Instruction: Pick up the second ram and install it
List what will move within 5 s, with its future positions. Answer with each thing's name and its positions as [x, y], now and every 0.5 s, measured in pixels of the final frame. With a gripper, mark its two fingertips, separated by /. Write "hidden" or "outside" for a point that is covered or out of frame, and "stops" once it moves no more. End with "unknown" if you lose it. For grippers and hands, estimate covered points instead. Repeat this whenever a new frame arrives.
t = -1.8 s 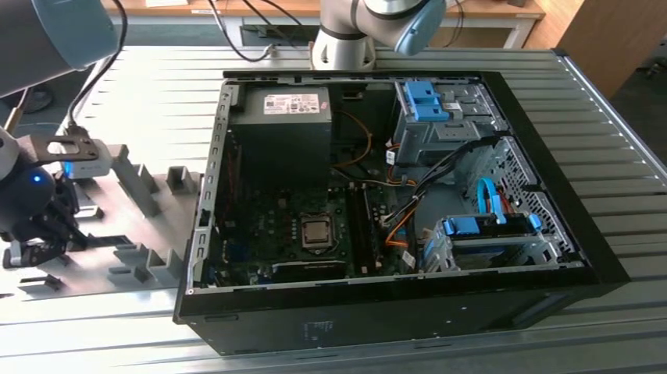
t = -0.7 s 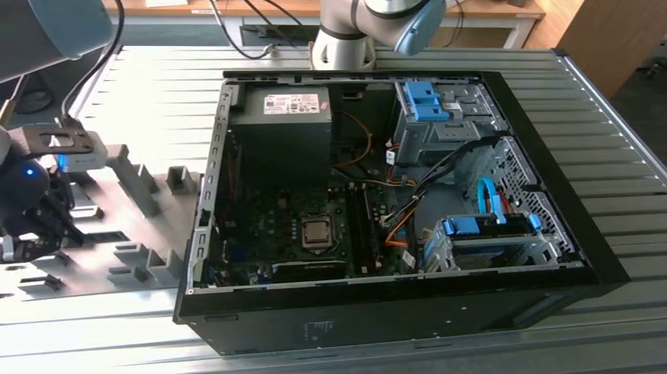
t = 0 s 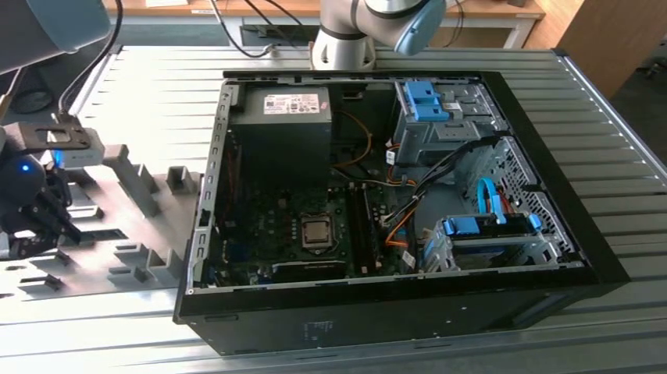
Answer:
RAM stick: [74, 237] [71, 235] [69, 233] [67, 231] [64, 229] [61, 226] [58, 224] [55, 222] [52, 220] [49, 217] [45, 215]
gripper: [94, 243]/[93, 246] [92, 241]/[91, 244] [90, 240]/[89, 243] [88, 238]/[87, 241] [86, 236]/[85, 239] [83, 234]/[83, 237] [81, 232]/[80, 235] [78, 230]/[77, 233] [75, 228]/[74, 231] [72, 226]/[71, 229] [69, 223]/[68, 226]

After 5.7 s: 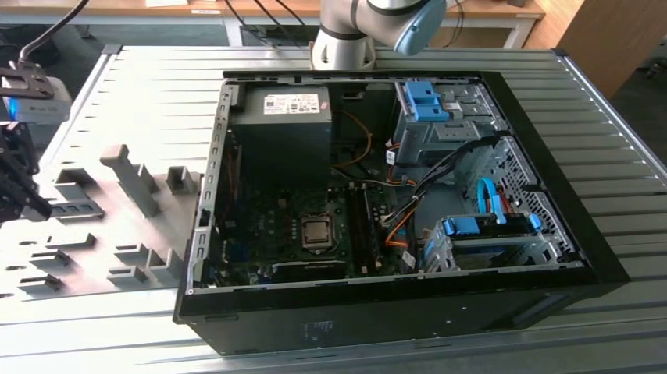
RAM stick: [41, 211] [37, 208] [33, 204] [30, 201] [26, 197] [22, 194] [19, 191] [15, 188] [11, 185] [8, 182] [4, 178]
gripper: [64, 219]/[63, 222] [61, 217]/[60, 220] [57, 214]/[56, 217] [53, 211]/[52, 214] [50, 208]/[48, 211] [46, 205]/[45, 208] [43, 202]/[42, 205] [39, 199]/[38, 203] [36, 197]/[34, 200] [32, 194]/[31, 197] [28, 190]/[26, 194]

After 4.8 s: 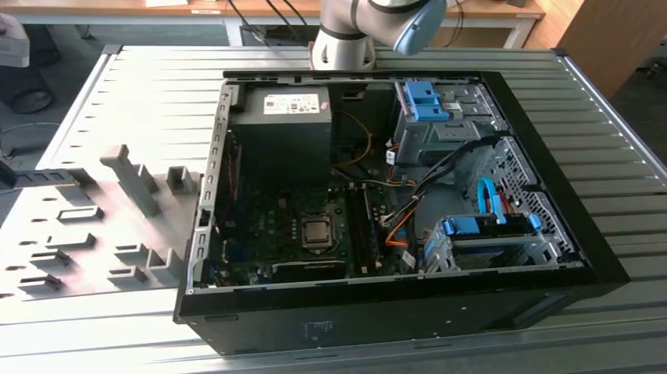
RAM stick: [5, 180] [2, 176] [0, 173] [0, 168] [0, 165] [0, 160] [0, 156] [0, 152] [0, 148] [0, 144] [0, 139]
gripper: [29, 192]/[28, 195] [25, 188]/[24, 192] [21, 185]/[20, 189] [17, 182]/[16, 185] [13, 179]/[12, 182] [9, 175]/[7, 179] [4, 172]/[3, 175] outside outside outside outside

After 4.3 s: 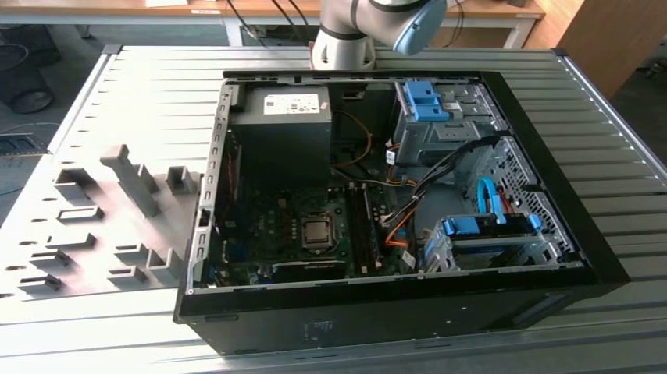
RAM stick: [0, 145] [0, 141] [0, 136] [0, 131] [0, 126] [0, 120] [0, 116] [0, 112] [0, 111] [8, 113] [27, 119]
gripper: outside outside outside outside outside outside outside outside outside outside [23, 135]/[22, 138]

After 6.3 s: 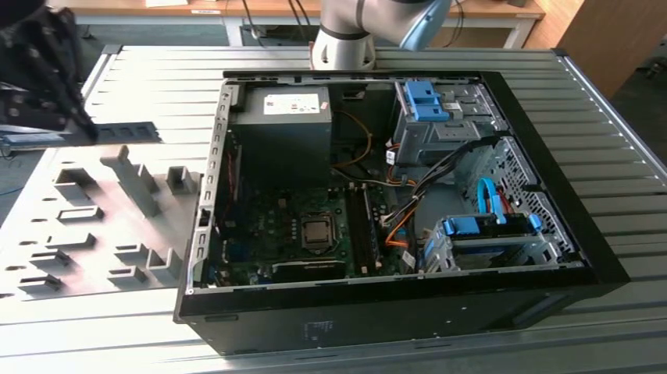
RAM stick: [76, 136] [102, 136] [123, 136] [142, 135] [158, 135] [176, 135] [192, 135] [207, 134] [222, 134] [236, 133] [251, 133]
gripper: [107, 148]/[106, 151] [131, 148]/[130, 151] [151, 147]/[150, 150] [167, 146]/[166, 149] [181, 145]/[180, 148] [197, 144]/[196, 147] [212, 143]/[212, 146] [227, 142]/[227, 145] [241, 141]/[241, 145] [254, 140]/[254, 144] [268, 140]/[268, 143]

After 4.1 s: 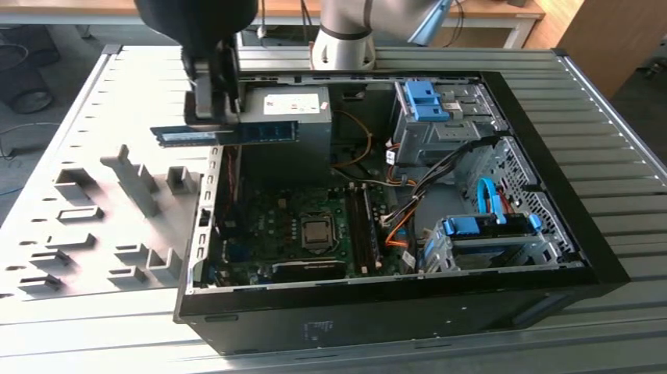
RAM stick: [225, 134] [239, 133] [254, 133] [269, 133] [284, 133] [299, 132] [314, 132] [321, 136] [328, 141] [335, 145] [339, 150]
gripper: [243, 141]/[243, 144] [257, 140]/[257, 144] [271, 139]/[271, 143] [285, 138]/[285, 142] [299, 138]/[299, 141] [312, 137]/[313, 140] [329, 136]/[330, 139] [345, 136]/[345, 140] [347, 141]/[347, 144] [349, 147]/[349, 150] [352, 152]/[352, 155]

